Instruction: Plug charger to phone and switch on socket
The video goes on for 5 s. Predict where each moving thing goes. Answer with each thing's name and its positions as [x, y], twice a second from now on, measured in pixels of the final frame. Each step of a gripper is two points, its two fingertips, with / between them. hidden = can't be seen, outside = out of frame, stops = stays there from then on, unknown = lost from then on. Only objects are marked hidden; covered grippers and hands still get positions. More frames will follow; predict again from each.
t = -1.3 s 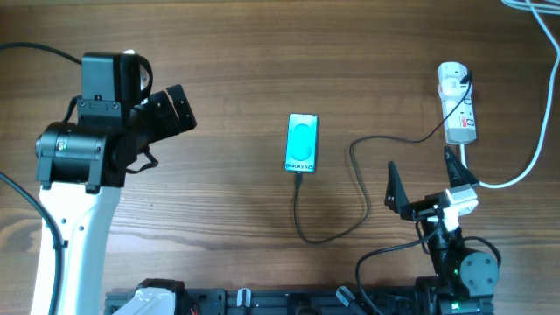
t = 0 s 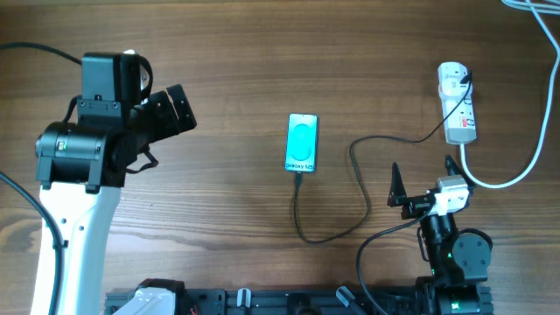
robot's left gripper: [133, 121]/[185, 105] [133, 121]/[185, 105] [133, 121]/[185, 105] [133, 121]/[185, 105] [124, 126]/[177, 109] [149, 137]/[199, 128] [166, 146]/[215, 157] [166, 159]/[214, 172] [172, 158]/[217, 171] [171, 156]/[215, 168] [170, 165]/[214, 172]

